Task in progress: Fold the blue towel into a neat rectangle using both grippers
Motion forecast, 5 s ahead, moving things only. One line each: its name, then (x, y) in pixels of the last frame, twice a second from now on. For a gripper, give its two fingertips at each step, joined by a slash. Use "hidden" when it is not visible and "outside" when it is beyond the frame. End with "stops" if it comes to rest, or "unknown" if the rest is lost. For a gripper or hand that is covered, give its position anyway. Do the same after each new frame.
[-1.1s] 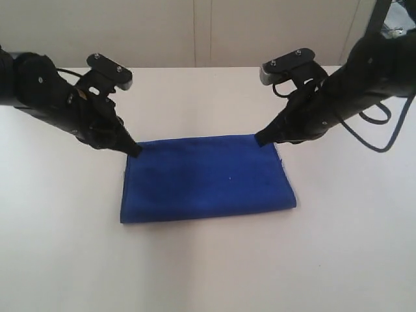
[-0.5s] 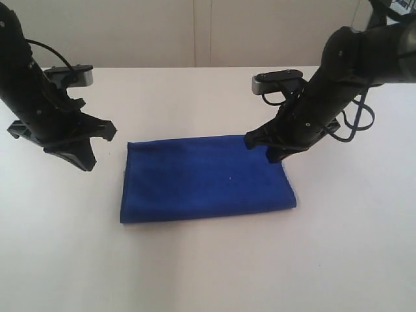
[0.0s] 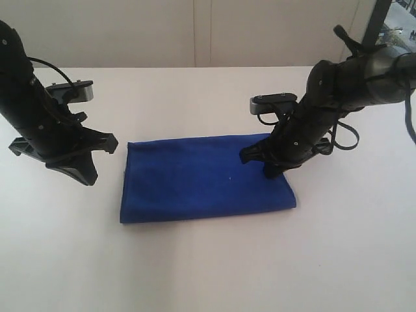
blue towel: (205, 177) (213, 177) stops
left gripper: (88, 185)/(94, 183) (88, 185)/(94, 183) (88, 185)/(94, 183) (76, 181)/(81, 180) (57, 175)/(62, 174) outside outside outside outside outside outside
right gripper: (265, 175)/(270, 178) (275, 177)/(281, 179) (278, 181)/(284, 183) (288, 169)/(294, 170) (327, 139)/(331, 142) (364, 127)/(367, 132) outside outside outside outside outside

